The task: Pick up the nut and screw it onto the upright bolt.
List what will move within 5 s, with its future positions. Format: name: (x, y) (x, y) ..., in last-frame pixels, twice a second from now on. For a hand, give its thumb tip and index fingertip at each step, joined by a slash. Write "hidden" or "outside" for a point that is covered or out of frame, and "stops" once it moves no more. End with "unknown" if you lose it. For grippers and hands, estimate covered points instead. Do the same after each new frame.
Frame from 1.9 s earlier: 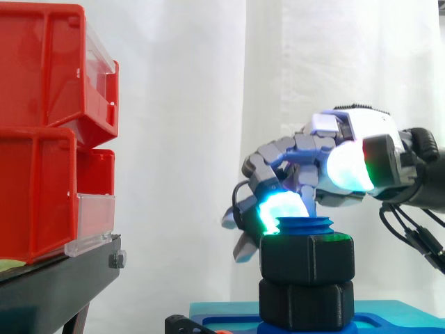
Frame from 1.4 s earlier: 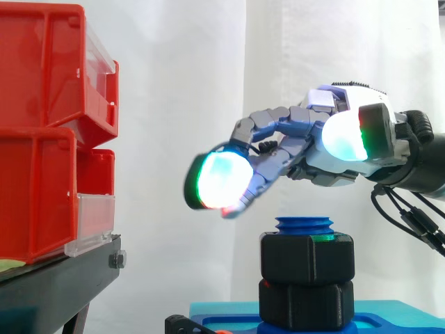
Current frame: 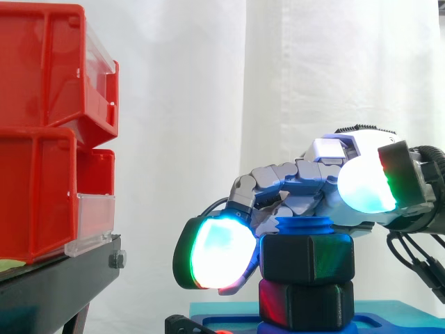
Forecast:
five-fingered robot hand: (349, 184)/(216, 277) (346, 182)/(229, 271) (342, 179)/(242, 266) (339, 177)/(254, 260) (335, 180)/(277, 251) (333, 153)/(255, 225) (338, 141)/(204, 219) (347, 159)/(204, 244) (348, 168)/(215, 255) (343, 170)/(228, 256) (339, 175)/(250, 260)

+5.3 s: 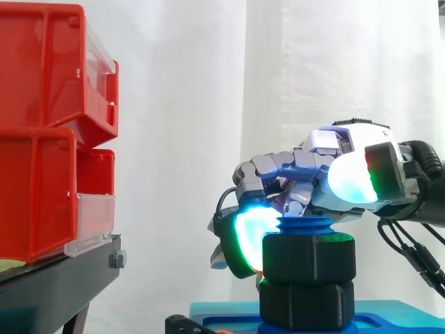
five-fingered robot hand: (338, 177)/(261, 262) (338, 183)/(281, 256) (335, 164)/(225, 236) (342, 154)/(217, 245) (344, 163)/(232, 258) (345, 172)/(246, 269) (343, 182)/(254, 273) (342, 185)/(259, 275) (343, 187)/(262, 276) stops

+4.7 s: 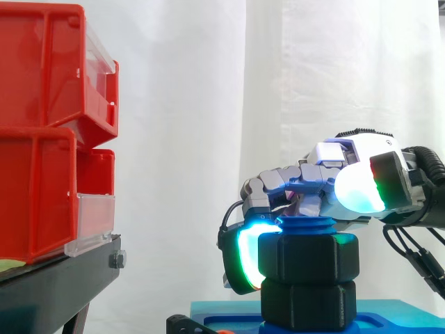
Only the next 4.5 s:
five-fingered robot hand: (344, 187)/(262, 278) (345, 185)/(259, 279) (345, 185)/(252, 279) (345, 142)/(236, 224) (382, 114)/(280, 191) (428, 93)/(339, 167) (424, 99)/(345, 184) (419, 104)/(351, 202) (412, 100)/(350, 206) (407, 90)/(342, 198)

